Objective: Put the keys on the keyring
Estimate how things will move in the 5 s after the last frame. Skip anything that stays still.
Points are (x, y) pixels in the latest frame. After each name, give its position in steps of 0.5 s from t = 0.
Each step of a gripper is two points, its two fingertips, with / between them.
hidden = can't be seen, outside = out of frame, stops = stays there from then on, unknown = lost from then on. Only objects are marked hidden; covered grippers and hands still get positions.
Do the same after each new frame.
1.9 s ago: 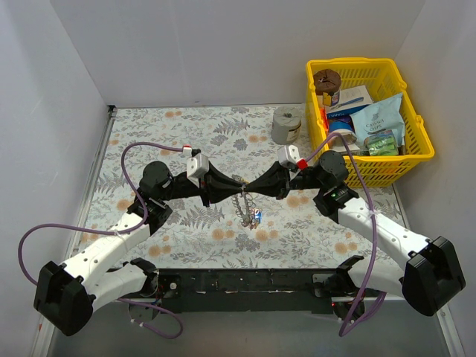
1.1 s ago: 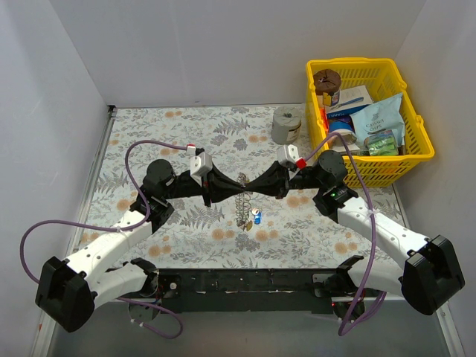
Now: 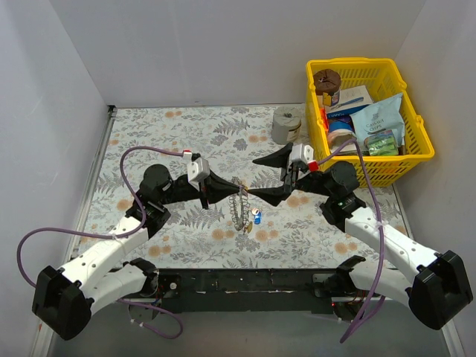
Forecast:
metal disc with keyrings: (239, 205) (230, 205) (227, 209) (230, 214) stops
key with blue tag: (257, 216) (257, 216) (257, 216) (257, 216) (257, 216) (257, 216) (257, 216) (256, 216) (255, 212) (254, 205) (254, 199)
key with yellow tag: (248, 228) (239, 228) (236, 232) (239, 235) (241, 236) stops
key with yellow tag: (245, 189) (237, 190) (232, 195) (232, 198) stops
robot's left gripper: (239, 187)/(240, 189) (230, 189)/(231, 191) (225, 196)/(226, 198) (226, 201)/(227, 203) stops
robot's right gripper: (248, 188)/(253, 161) (252, 181)/(263, 163) (258, 202)/(270, 190) (262, 208)/(270, 201) (260, 207)/(265, 202) (259, 205)/(263, 202) (259, 207)/(262, 205) (259, 208)/(260, 207) (259, 208)/(259, 208) (256, 192)/(256, 192) (253, 193)/(253, 193)

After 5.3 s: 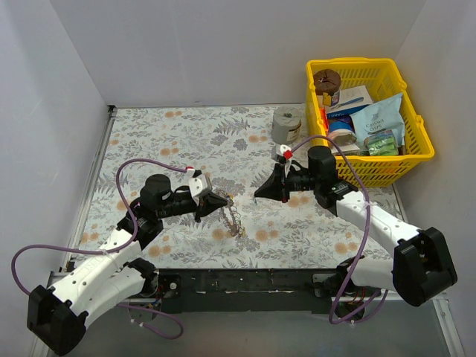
key with blue tag: (255, 199) (248, 194) (240, 200) (235, 204) (234, 205) (233, 205) (232, 205) (232, 206) (233, 208) stops
robot's right gripper: (254, 193)/(254, 193) (248, 187)/(248, 187) (238, 194)/(238, 194) (233, 198)/(233, 198) (231, 200)/(231, 200) (231, 198)/(231, 198) (232, 199)/(232, 199) (232, 206)/(234, 191) (231, 205)/(231, 194) (229, 206)/(229, 197) (229, 202)/(229, 202)

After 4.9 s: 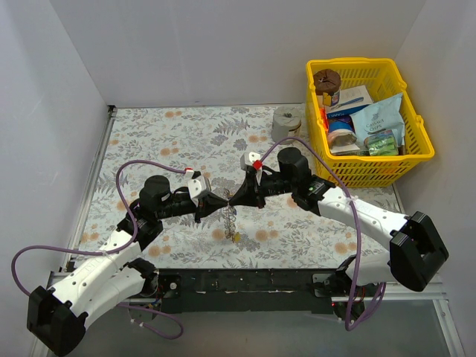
metal disc with keyrings: (230, 215) (233, 216) (237, 217) stops
key with blue tag: (233, 210) (237, 211) (242, 211) stops
key with yellow tag: (237, 237) (239, 238) (241, 239) (243, 240) (242, 242) (242, 243) (243, 243) (246, 241) stops
key with yellow tag: (231, 199) hidden hidden hidden hidden hidden hidden hidden hidden (239, 205) (240, 206)
robot's left gripper: (228, 202)/(228, 204) (227, 200)/(229, 206) (228, 195)/(232, 208) (233, 194)/(237, 205) (236, 199)/(238, 208) (238, 202)/(239, 209) stops
robot's right gripper: (229, 202)/(229, 202) (231, 200)/(231, 200) (238, 201)/(238, 201) (241, 206)/(241, 206) (240, 208)/(240, 208) (240, 208)/(240, 208) (240, 209)/(240, 209) (240, 208)/(240, 208) (240, 211)/(240, 205) (249, 206)/(248, 194) (240, 209)/(238, 199)

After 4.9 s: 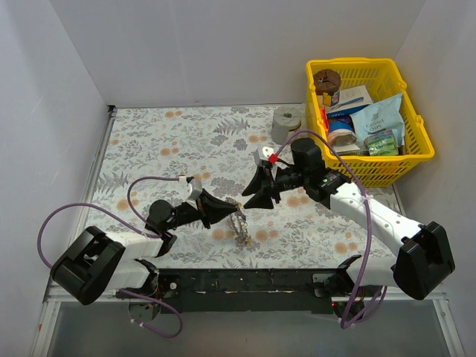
key with blue tag: (242, 215) (243, 215) (242, 214) (243, 213) (247, 212) (257, 214) (260, 219) stops
robot's left gripper: (237, 206)/(237, 208) (238, 204)/(238, 205) (237, 203)/(237, 204) (237, 203)/(238, 204) (239, 187)/(242, 197) (247, 197)/(249, 210) (251, 200)/(253, 211) (252, 207)/(253, 216) (253, 210)/(254, 216) (254, 210)/(255, 215) (256, 209)/(256, 211)
robot's right gripper: (243, 206)/(241, 195) (238, 208)/(236, 200) (237, 205)/(237, 205) (237, 206)/(237, 206) (242, 203)/(242, 203) (252, 206)/(252, 206) (256, 213)/(256, 213) stops

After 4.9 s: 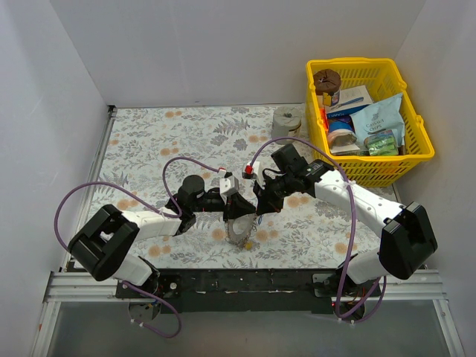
key with blue tag: (260, 219) (260, 218) (258, 218) (253, 216) stops
key with yellow tag: (248, 245) (248, 245) (248, 245) (247, 244) (254, 243) (252, 242) (252, 243) (252, 244) (254, 242) (256, 240) (250, 244)
robot's left gripper: (256, 209)/(256, 211) (256, 211)/(256, 212) (254, 210)/(254, 211) (248, 209)/(248, 210) stops
robot's right gripper: (256, 213)/(256, 213) (256, 213)/(256, 213) (255, 213)/(255, 209) (254, 209)/(256, 196) (250, 209)/(251, 202) (250, 209)/(250, 209) (250, 210)/(250, 210) (249, 211)/(249, 211) (248, 212)/(248, 212) (249, 213)/(250, 205) (250, 212)/(251, 199)

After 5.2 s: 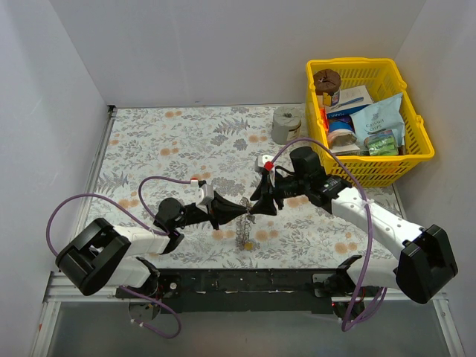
key with blue tag: (251, 218) (251, 218) (251, 218) (251, 218) (251, 218) (257, 219) (262, 219) (262, 219) (261, 219) (259, 217) (255, 213)
key with yellow tag: (248, 245) (248, 245) (259, 243) (258, 240) (257, 241) (251, 243) stops
robot's left gripper: (247, 209)/(247, 210) (247, 209)/(247, 210) (247, 209)/(247, 210) (247, 208)/(248, 209) (248, 207)/(248, 208) (248, 198)/(251, 213) (252, 205)/(254, 215) (258, 206)/(258, 210) (259, 208)/(259, 210) (256, 208)/(256, 209) (251, 204)/(252, 205)
robot's right gripper: (249, 211)/(249, 199) (247, 210)/(247, 203) (248, 211)/(247, 205) (248, 211)/(248, 210) (247, 210)/(247, 210) (254, 205)/(254, 205) (260, 212)/(260, 212) (260, 213)/(260, 213) (260, 212)/(260, 212) (255, 211)/(258, 201) (256, 208)/(258, 200)

